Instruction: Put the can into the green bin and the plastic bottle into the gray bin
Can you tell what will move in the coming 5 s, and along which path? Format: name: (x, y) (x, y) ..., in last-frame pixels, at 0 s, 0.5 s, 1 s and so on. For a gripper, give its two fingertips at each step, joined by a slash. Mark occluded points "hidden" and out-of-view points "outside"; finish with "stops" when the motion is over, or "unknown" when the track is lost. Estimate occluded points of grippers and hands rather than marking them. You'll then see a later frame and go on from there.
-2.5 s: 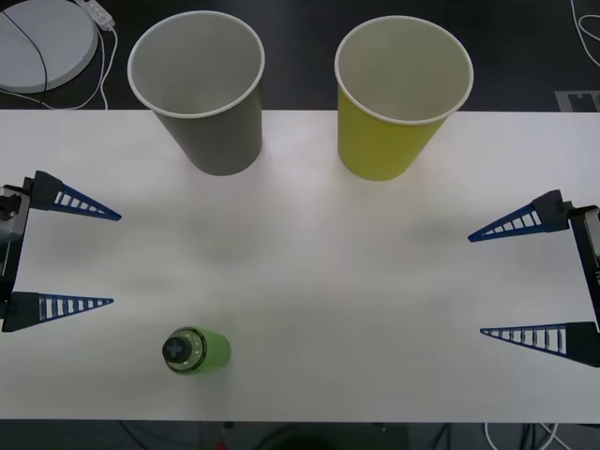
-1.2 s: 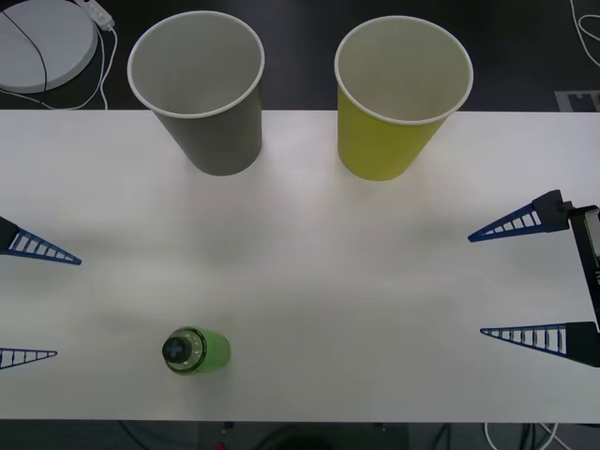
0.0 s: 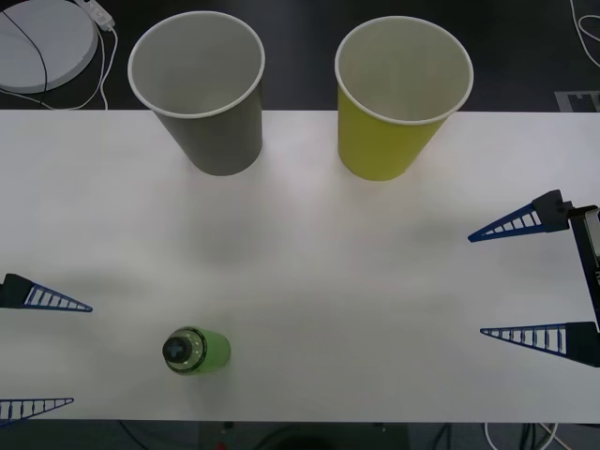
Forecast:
left gripper: (92, 310)/(74, 400) (105, 318)/(93, 405) (119, 326)/(112, 410) (138, 326)/(134, 408) (157, 325)/(157, 404) (172, 320)/(173, 400) (188, 311)/(192, 389) (200, 310)/(205, 380) (206, 320)/(210, 375) (212, 330)/(214, 370) (209, 329)/(211, 363)

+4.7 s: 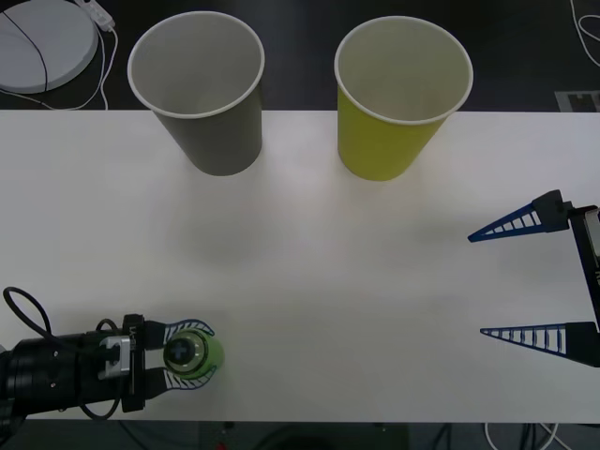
green plastic bottle with black cap: (193, 353) (183, 344) (172, 335) (140, 319) (108, 304) (75, 283) (42, 261) (24, 224) (16, 176) (15, 141) (19, 108)
left gripper: (215, 335)/(216, 368) (205, 325)/(207, 358) (195, 315)/(198, 349) (162, 298)/(167, 331) (128, 280)/(136, 314) (100, 259)/(109, 289) (70, 239)/(79, 264) (53, 206)/(62, 226) (44, 163)/(53, 178) (45, 132)/(55, 144) (50, 106)/(60, 113)

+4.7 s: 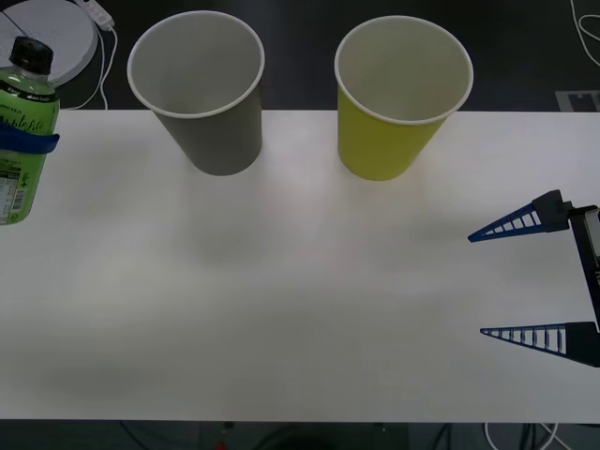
green plastic bottle with black cap: (18, 134) (20, 95) (24, 60) (39, 30) (60, 13) (87, 24) (139, 27) (174, 25) (184, 27) (203, 54) (194, 108)
left gripper: (49, 127)/(59, 137) (51, 95)/(61, 102) (57, 61)/(67, 64) (73, 34)/(82, 34) (94, 9)/(104, 8) outside outside outside outside outside (201, 0)/(247, 0)

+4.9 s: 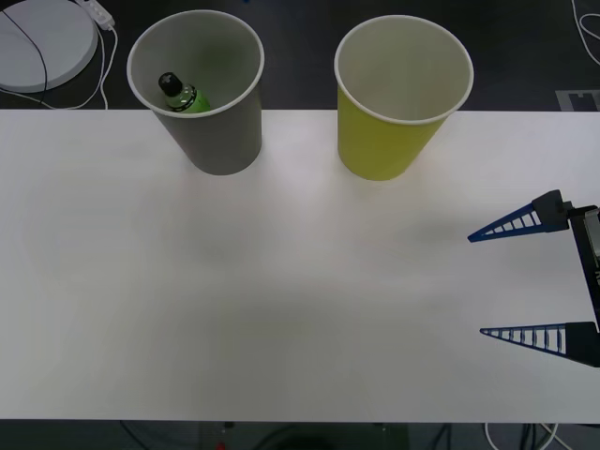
green plastic bottle with black cap: (192, 106) (199, 112) (204, 112) stops
left gripper: (202, 0)/(247, 0) (199, 0)/(245, 2) (187, 0)/(232, 14) (174, 0)/(219, 26) (155, 28)/(200, 65) (140, 63)/(179, 111) (132, 107)/(157, 168) (119, 149)/(132, 225) (114, 181)/(115, 265) (110, 200)/(106, 287) (99, 209)/(92, 298)

